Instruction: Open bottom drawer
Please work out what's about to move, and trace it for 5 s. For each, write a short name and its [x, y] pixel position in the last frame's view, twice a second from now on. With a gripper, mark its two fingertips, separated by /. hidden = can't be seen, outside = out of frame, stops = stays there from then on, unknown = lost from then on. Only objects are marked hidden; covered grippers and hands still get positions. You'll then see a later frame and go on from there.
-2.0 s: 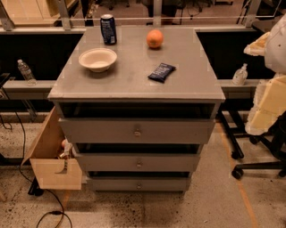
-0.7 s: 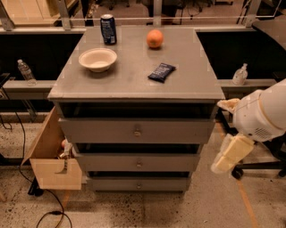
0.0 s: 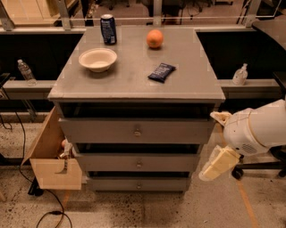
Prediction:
white robot gripper with yellow fingers: [211, 114]/[202, 178] [192, 133]/[191, 194] [179, 149]/[180, 207] [170, 164]/[169, 218] [165, 171]/[163, 222] [163, 174]/[161, 222] [165, 177]/[163, 222] [168, 181]/[166, 224] [168, 183]/[166, 224] [165, 181]/[164, 222] [164, 178]/[163, 218]

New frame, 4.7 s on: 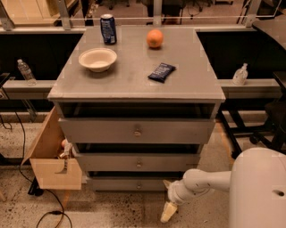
white robot gripper with yellow fingers: [164, 181]/[163, 221] [164, 177]/[163, 216] [163, 174]/[162, 211] [160, 173]/[160, 207] [159, 173]/[159, 203] [159, 174]/[158, 194] [159, 174]/[158, 187] stops

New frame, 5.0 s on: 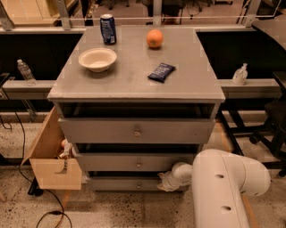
white robot gripper with yellow fingers: [159, 174]/[158, 186] [159, 174]/[158, 186] [159, 174]/[158, 186] [159, 174]/[158, 190] [159, 174]/[158, 194] [160, 172]/[159, 203] [160, 172]/[160, 207] [160, 172]/[159, 206] [160, 173]/[158, 200] [160, 175]/[159, 194] [160, 176]/[159, 191]

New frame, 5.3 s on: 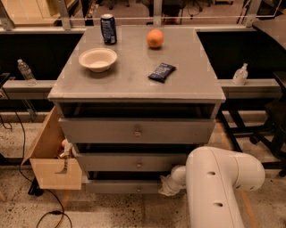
white robot gripper with yellow fingers: [160, 176]/[159, 191] [160, 176]/[159, 191] [160, 176]/[159, 191] [160, 176]/[159, 191] [160, 176]/[159, 199] [161, 175]/[161, 211] [160, 174]/[160, 210] [155, 174]/[157, 207] [154, 176]/[154, 200] [154, 178]/[154, 192] [154, 181]/[154, 192]

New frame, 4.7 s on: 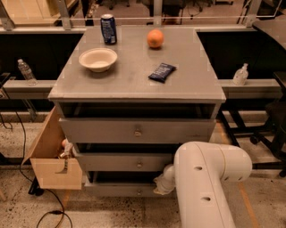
white robot gripper with yellow fingers: [154, 180]/[154, 191] [155, 182]/[155, 192] [155, 183]/[155, 194] [155, 184]/[156, 195] [156, 187]/[157, 196] [157, 189]/[157, 197] [157, 189]/[157, 197] [157, 189]/[157, 197] [157, 189]/[157, 197] [158, 189]/[157, 198] [159, 187]/[158, 208]

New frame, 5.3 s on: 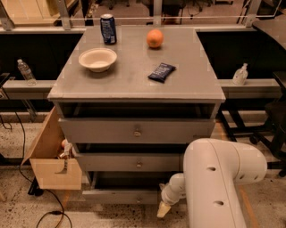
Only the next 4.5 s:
white robot gripper with yellow fingers: [160, 184]/[159, 217] [160, 182]/[159, 213] [160, 180]/[159, 209] [159, 185]/[159, 200] [160, 185]/[160, 191] [160, 181]/[160, 186] [160, 179]/[160, 183] [160, 179]/[161, 184] [160, 180]/[160, 185] [159, 182]/[159, 186]

